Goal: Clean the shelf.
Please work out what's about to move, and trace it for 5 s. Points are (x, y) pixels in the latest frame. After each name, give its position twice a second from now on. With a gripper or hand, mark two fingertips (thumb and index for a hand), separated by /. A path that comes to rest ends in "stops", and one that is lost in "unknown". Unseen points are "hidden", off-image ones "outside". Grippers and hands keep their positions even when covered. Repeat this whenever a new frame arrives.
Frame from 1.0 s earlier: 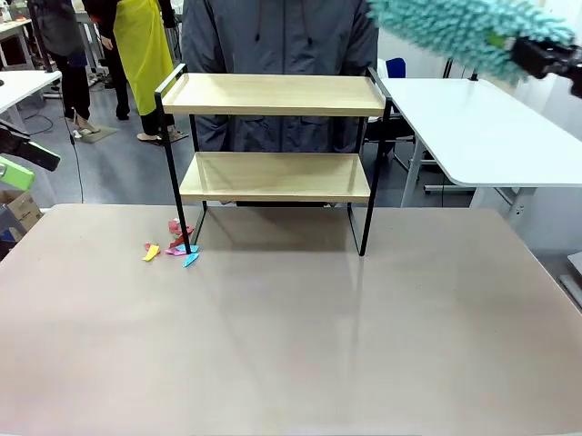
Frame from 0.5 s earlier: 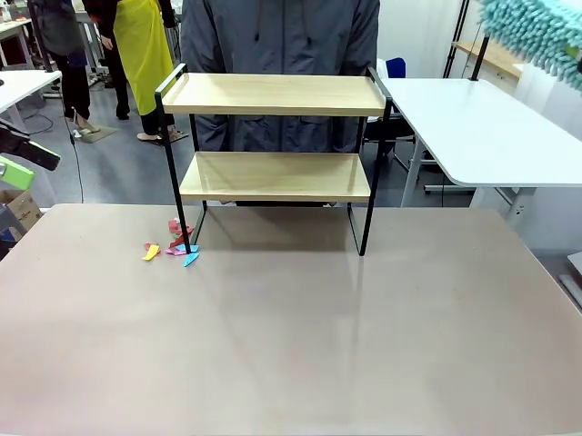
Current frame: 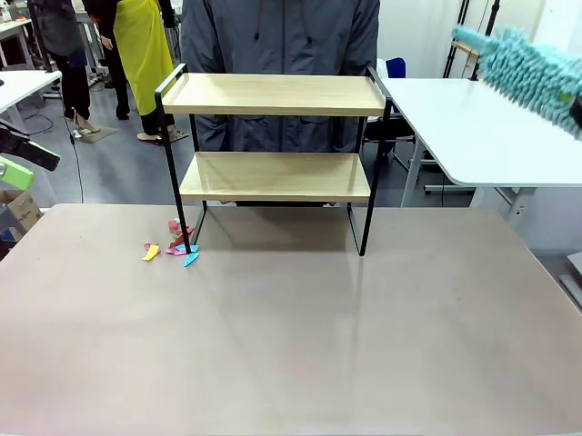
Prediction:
teal fluffy duster: (535, 80) (525, 106) (516, 132) (510, 147) (510, 147) (509, 147) (509, 145) (509, 142) (509, 141) (511, 144) (512, 120)
human hand: outside outside outside outside (464, 126)/(450, 142) (470, 109)/(449, 126) (469, 107)/(449, 125) (467, 104)/(447, 124) (467, 104)/(447, 124) (467, 107)/(447, 127) (454, 112)/(444, 134)
robot's right gripper: (572, 93)/(565, 94) (538, 155)/(532, 156) (535, 161)/(529, 161) (535, 160)/(529, 161) (536, 160)/(530, 160) (536, 159)/(530, 160) (542, 159)/(526, 161) (557, 153)/(529, 152) outside outside outside

